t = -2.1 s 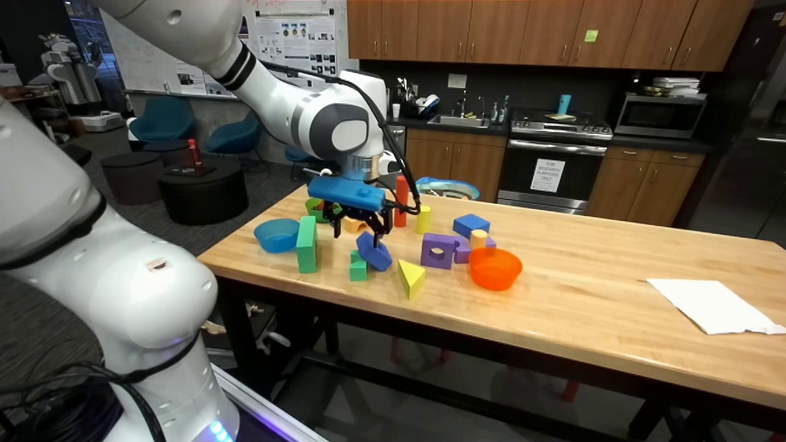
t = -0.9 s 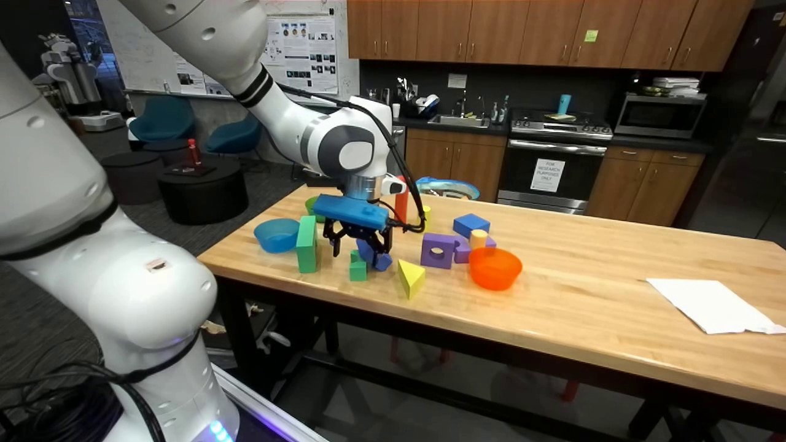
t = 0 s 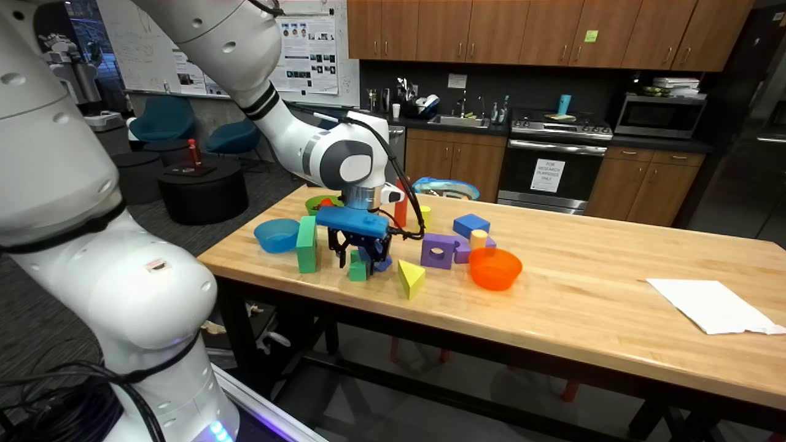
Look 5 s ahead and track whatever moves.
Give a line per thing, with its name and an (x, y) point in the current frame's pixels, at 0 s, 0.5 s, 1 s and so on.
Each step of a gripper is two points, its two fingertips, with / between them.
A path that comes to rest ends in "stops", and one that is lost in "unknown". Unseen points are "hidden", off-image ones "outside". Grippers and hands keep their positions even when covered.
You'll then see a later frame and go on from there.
small green notched block: (357, 266) (356, 264) (356, 264) (352, 270) (355, 272) (369, 264) (378, 259) (379, 268) (376, 278) (375, 271) (375, 261)
gripper: (371, 273)/(344, 267) (365, 274)/(350, 271) (365, 274)/(350, 271) (362, 278)/(346, 276) (362, 285)/(345, 283) (382, 271)/(365, 269) (387, 269)/(371, 266) (388, 282)/(371, 279) (386, 290)/(368, 288) (385, 279)/(369, 278) (382, 267)/(367, 266)

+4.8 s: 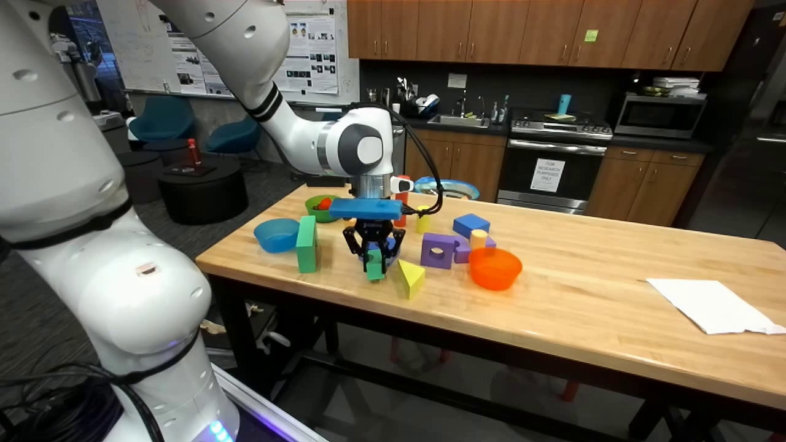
small green notched block: (375, 264) (375, 256) (381, 260) (386, 274) stops
gripper: (384, 272)/(368, 271) (383, 260)/(368, 259) (390, 269)/(374, 267) (398, 278)/(376, 274) (405, 267)/(367, 262) (402, 241)/(365, 240) (401, 220)/(366, 221) (408, 200)/(373, 203) (410, 200)/(376, 202) (416, 201)/(384, 204) (418, 199)/(387, 201)

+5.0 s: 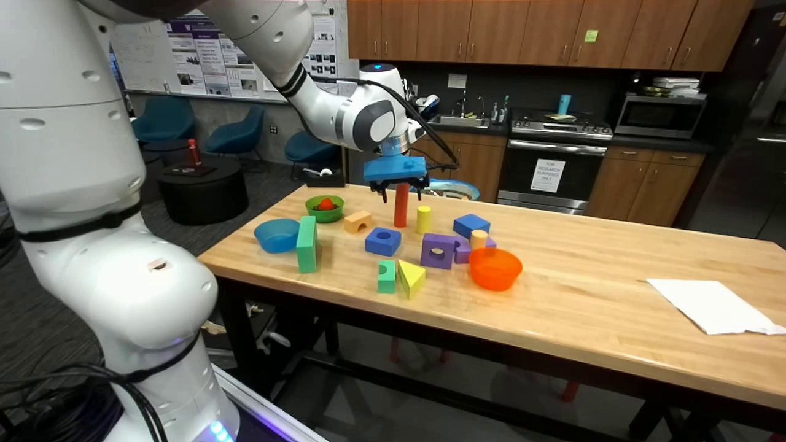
gripper: (418, 199)/(387, 201) (427, 198)/(396, 200) (427, 202)/(396, 204) (413, 195)/(382, 197) (408, 184)/(378, 188) (406, 182)/(376, 187) (408, 178)/(378, 183) (411, 176)/(381, 181) (416, 178)/(386, 182) (417, 181)/(388, 184) (414, 185)/(391, 187)

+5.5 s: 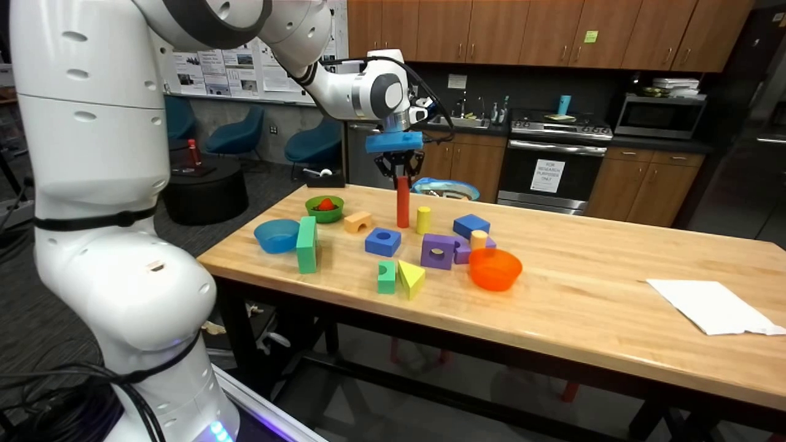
tall red cylinder: (403, 201) (398, 194) (392, 184) (383, 184) (376, 191) (370, 204) (372, 205) (378, 209) stops
gripper: (410, 187)/(398, 188) (405, 184)/(393, 185) (399, 167)/(385, 168) (390, 166)/(375, 168) (383, 170)/(368, 172) (379, 187)/(363, 188) (380, 187)/(365, 189) (387, 193)/(372, 195) stops

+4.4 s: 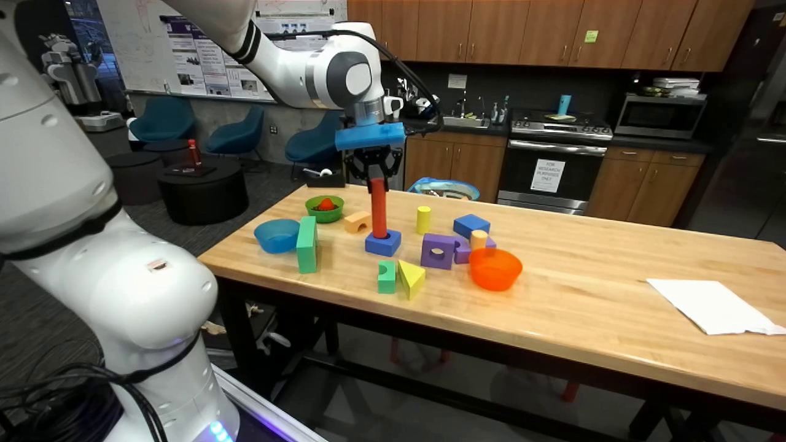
tall red cylinder: (378, 209) (382, 208) (383, 208) (384, 209) (384, 210) (382, 211) (385, 214) (390, 216) (386, 218) (387, 224) (387, 225)
gripper: (387, 191)/(372, 192) (389, 191)/(375, 192) (391, 190)/(376, 192) (392, 191)/(378, 193) (393, 192)/(378, 194) (388, 195)/(373, 197) (396, 201)/(381, 202) (400, 202)/(386, 204) (393, 208)/(378, 210) (394, 215)/(380, 216) (394, 215)/(380, 216)

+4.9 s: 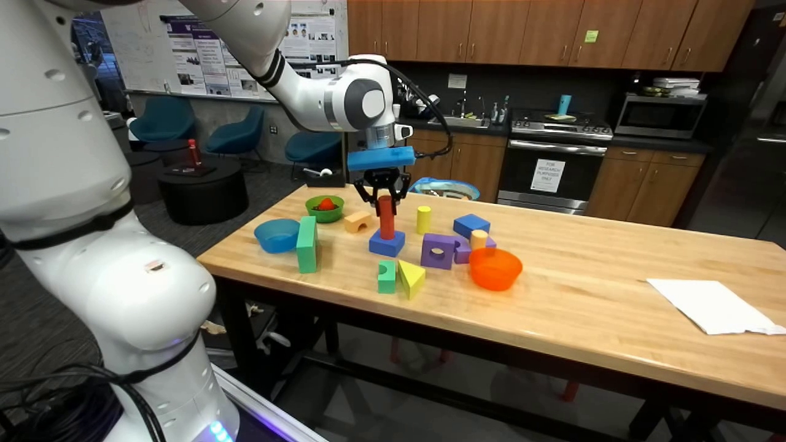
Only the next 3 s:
gripper: (394, 215)/(380, 216) (395, 224)/(374, 226) (402, 219)/(368, 223) (399, 211)/(366, 217) (392, 177)/(359, 188) (382, 141)/(349, 157) (382, 138)/(348, 156)

